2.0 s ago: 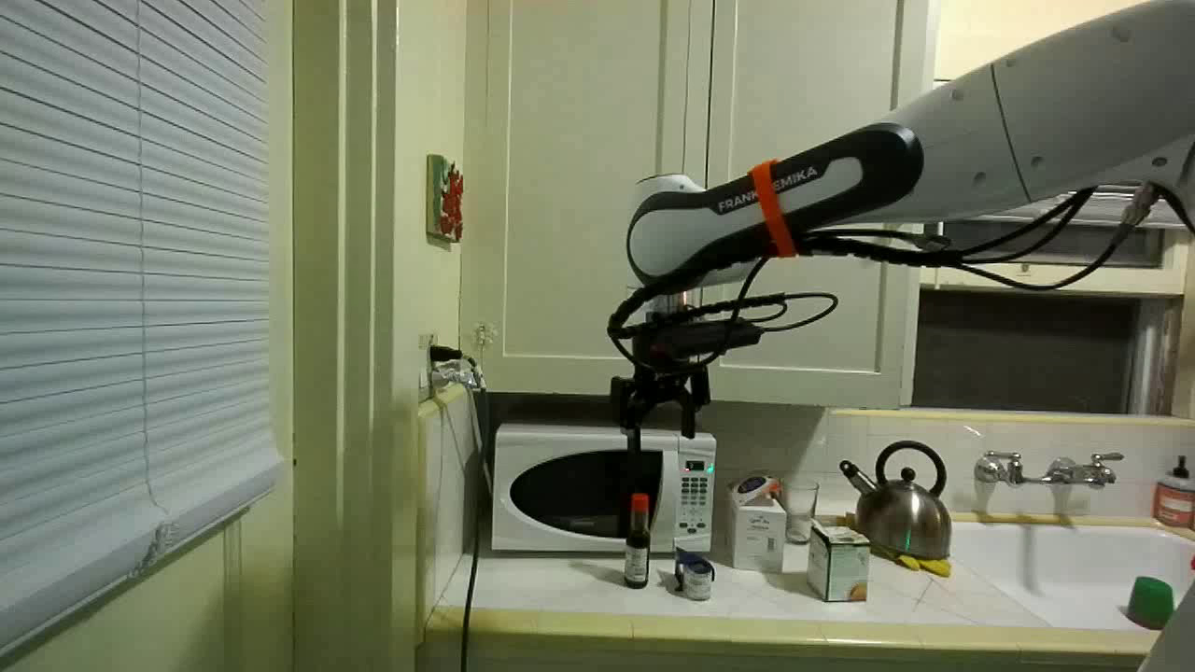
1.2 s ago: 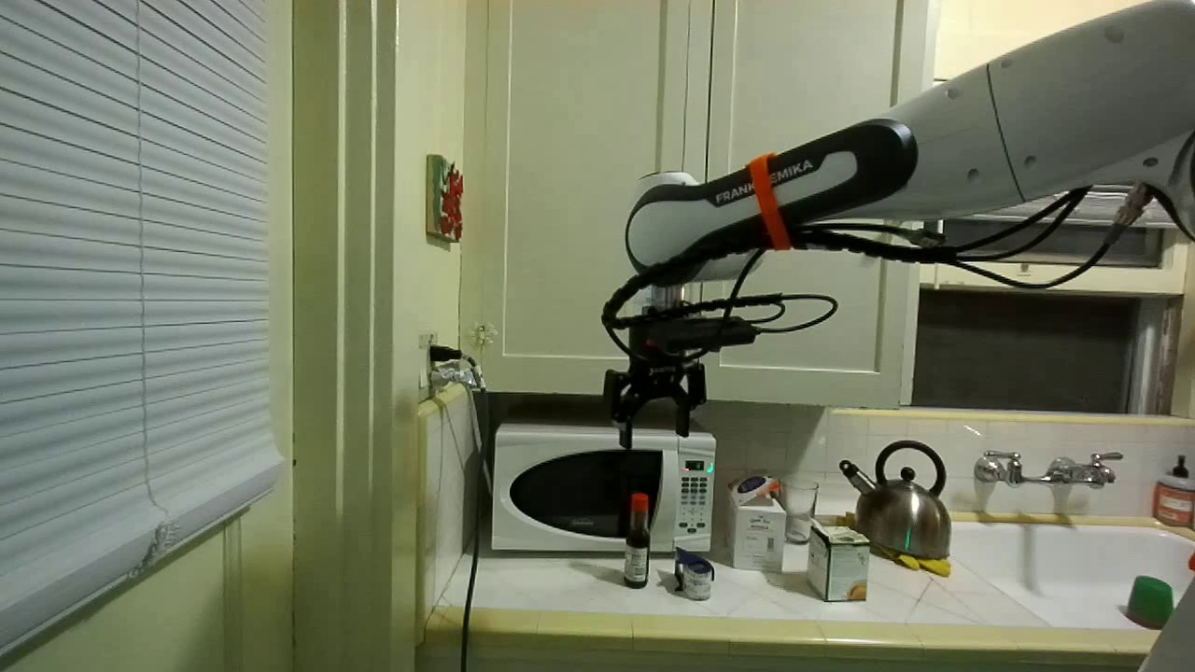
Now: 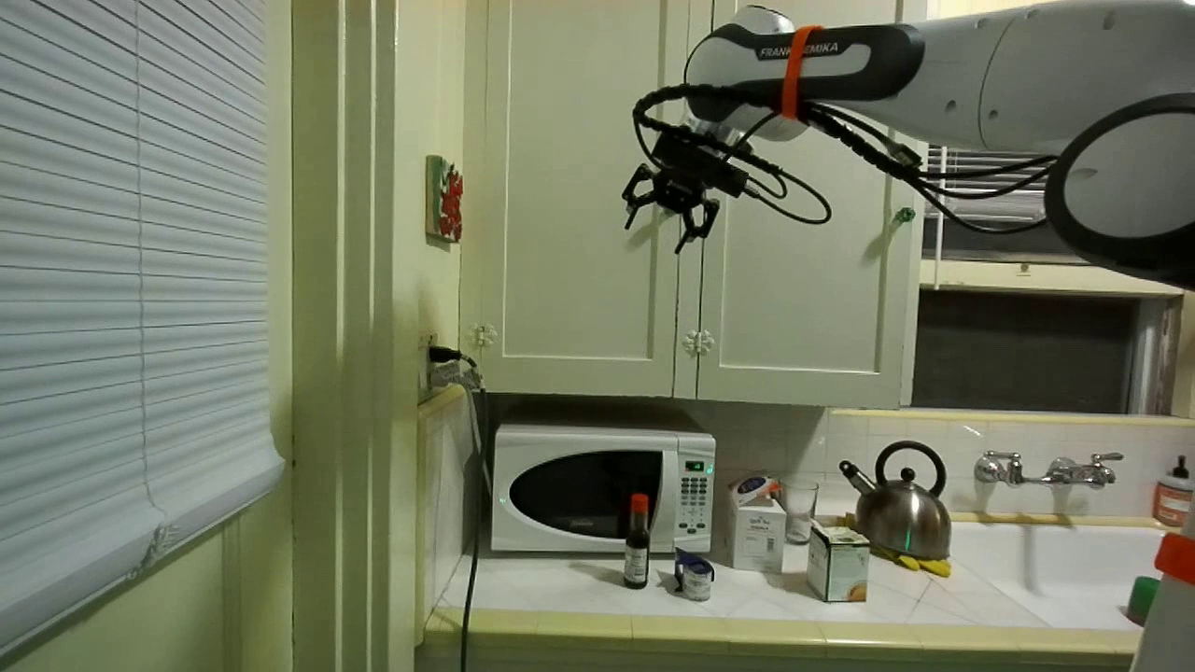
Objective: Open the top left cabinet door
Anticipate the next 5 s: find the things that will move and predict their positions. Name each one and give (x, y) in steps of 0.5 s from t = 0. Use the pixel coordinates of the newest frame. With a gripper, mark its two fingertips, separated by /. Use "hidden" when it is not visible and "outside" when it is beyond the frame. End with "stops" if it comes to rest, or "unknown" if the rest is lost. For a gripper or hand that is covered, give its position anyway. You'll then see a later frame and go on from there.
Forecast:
gripper: (677, 251)/(631, 230) (680, 249)/(636, 227) (686, 230)/(648, 205) (682, 227)/(649, 200) (680, 219)/(654, 195) (683, 219)/(656, 195) (675, 219)/(660, 206) (674, 219)/(663, 210) (675, 214)/(663, 205) (667, 215)/(635, 195) (726, 211)/(674, 196)

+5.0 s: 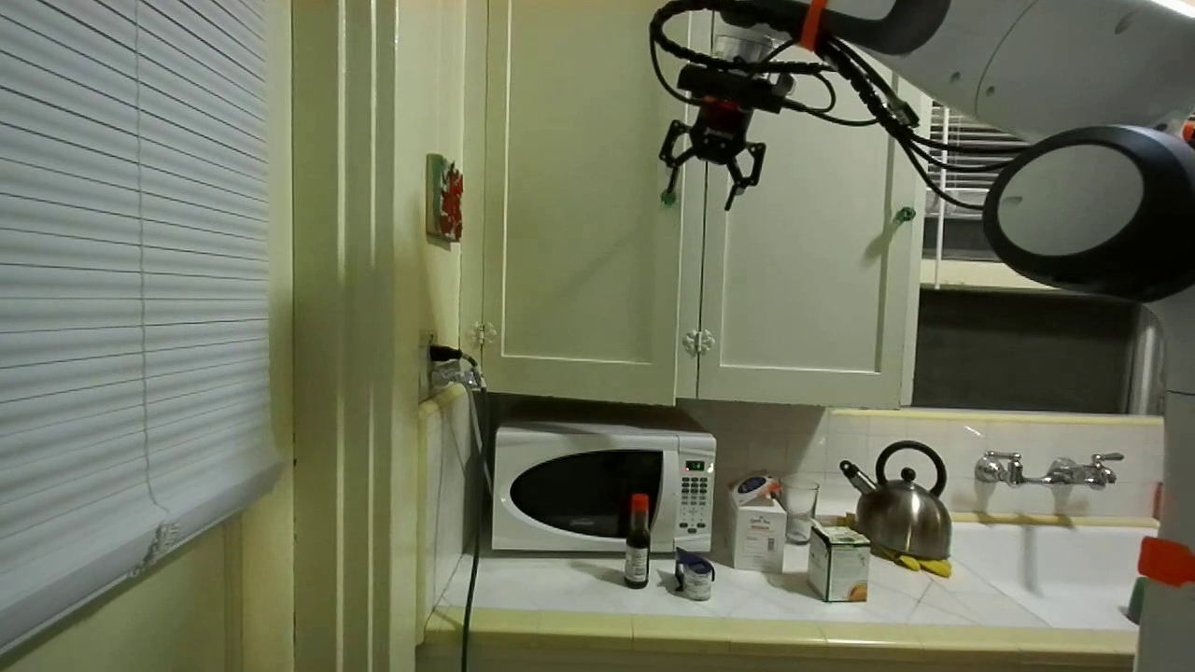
cream cabinet door with green knob: (583, 198) (583, 198) (583, 198) (581, 198) (576, 199) (561, 201) (539, 203) (520, 207) (499, 212) (481, 218) (488, 218)
gripper: (726, 211)/(674, 196) (779, 207)/(745, 195) (715, 202)/(710, 197) (680, 195)/(680, 195) (667, 185)/(667, 185) (635, 176)/(634, 176) (579, 183)/(579, 182) (545, 184)/(545, 184) (511, 181)/(510, 181) (488, 179)/(488, 179) (527, 208)/(526, 207)

